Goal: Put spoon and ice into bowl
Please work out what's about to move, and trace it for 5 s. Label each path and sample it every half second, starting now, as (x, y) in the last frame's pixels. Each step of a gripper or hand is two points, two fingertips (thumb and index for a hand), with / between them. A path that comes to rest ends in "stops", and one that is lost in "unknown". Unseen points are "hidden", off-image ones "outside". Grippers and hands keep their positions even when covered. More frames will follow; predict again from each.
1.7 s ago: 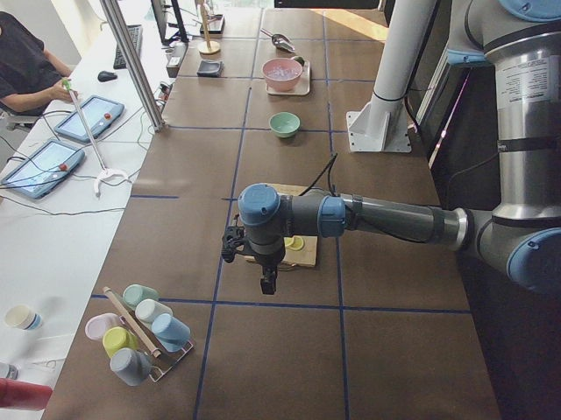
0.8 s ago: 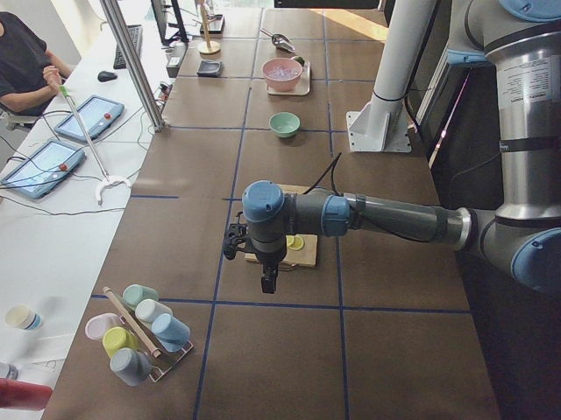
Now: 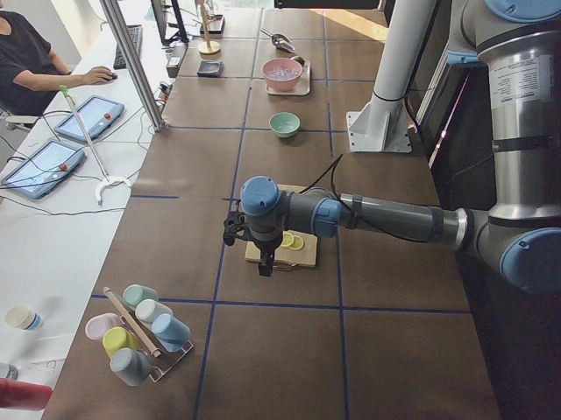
white spoon: hidden hidden (285, 196) (285, 196) (285, 196) (285, 196) (285, 196) (285, 196) (285, 195) (282, 185) (280, 175)
robot's left gripper: (269, 271)/(275, 243) (268, 219)/(273, 196) (277, 199)/(283, 181) (281, 203)/(286, 186) (283, 203)/(288, 188) (286, 202)/(291, 188) (286, 202)/(291, 190) (287, 203)/(290, 191) (288, 200)/(289, 195) (287, 198)/(289, 194) (285, 183)/(286, 180)

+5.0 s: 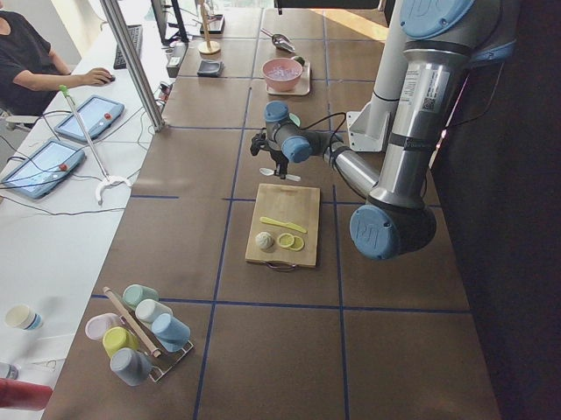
white spoon: (280, 174) (281, 140) (283, 125) (287, 124) (290, 124) (292, 125) (292, 125) hidden hidden hidden hidden
robot's left gripper: (284, 180)/(285, 177) (282, 141)/(283, 138) (290, 124)/(291, 121) (294, 121)/(294, 118) (294, 122)/(294, 118) (290, 121)/(291, 109) (273, 127)/(274, 114) (269, 155)/(271, 140) (271, 171)/(272, 151) stops
robot's right gripper: (283, 15)/(281, 8) (283, 14)/(281, 8) (283, 15)/(281, 8) (283, 15)/(281, 9) (283, 16)/(281, 10) (283, 17)/(280, 11) (280, 25)/(277, 19) (279, 55)/(278, 46) (280, 71)/(278, 61) (280, 75)/(278, 64) (282, 76)/(281, 66)

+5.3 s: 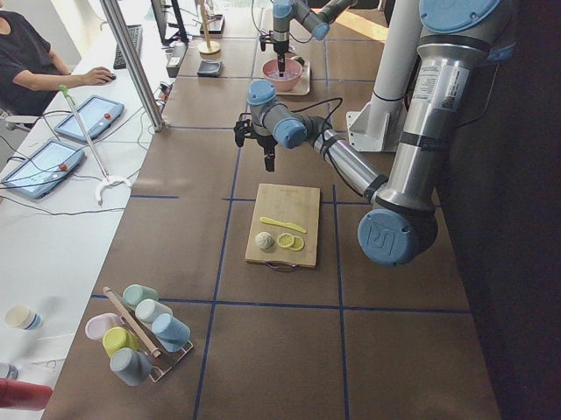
clear ice cube: (281, 74) (281, 74) (286, 80) (290, 85) hidden hidden hidden hidden hidden hidden (285, 129)
hand on the left: (107, 81)/(115, 76) (107, 81)/(115, 76) (107, 81)/(115, 76) (107, 81)/(115, 76) (107, 81)/(115, 77) (107, 81)/(115, 77) (107, 81)/(115, 77) (106, 81)/(114, 77) (100, 78)/(107, 73) (60, 53)/(63, 48) (20, 29)/(19, 23)
robot's left gripper: (272, 171)/(272, 151) (272, 171)/(272, 151) (272, 170)/(273, 150) (275, 172)/(276, 152) (276, 175)/(277, 154) (277, 174)/(277, 154) (276, 174)/(276, 153) (274, 176)/(275, 156) (276, 186)/(278, 166) (272, 216)/(278, 194) (262, 250)/(271, 225)
robot's right gripper: (283, 77)/(282, 68) (283, 75)/(283, 72) (285, 73)/(284, 71) (292, 89)/(292, 87) (290, 114)/(290, 112) (290, 119)/(290, 117) (287, 121)/(287, 118) (285, 121)/(285, 114) (271, 87)/(274, 80) (263, 47)/(265, 42) (268, 27)/(266, 21)

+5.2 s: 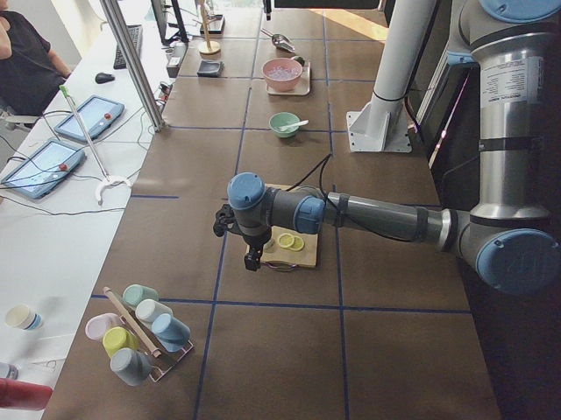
hand on the left: (5, 19)/(3, 14) (25, 41)/(26, 41) (45, 63)/(49, 69) (65, 85)/(72, 97) (66, 85)/(73, 98) (65, 83)/(73, 96) (64, 83)/(73, 95) (64, 85)/(74, 95) (64, 86)/(75, 95) stops
robot's left gripper: (258, 266)/(267, 239) (243, 287)/(254, 258) (245, 286)/(252, 256) (248, 289)/(254, 258) (251, 291)/(257, 260) (262, 297)/(266, 266) (267, 299)/(271, 268) (266, 296)/(270, 266) (265, 301)/(269, 270) (268, 301)/(272, 270) (272, 301)/(275, 270)
robot's right gripper: (271, 20)/(269, 13) (282, 10)/(278, 3) (286, 8)/(283, 1) (284, 6)/outside (285, 7)/outside (286, 7)/outside stops

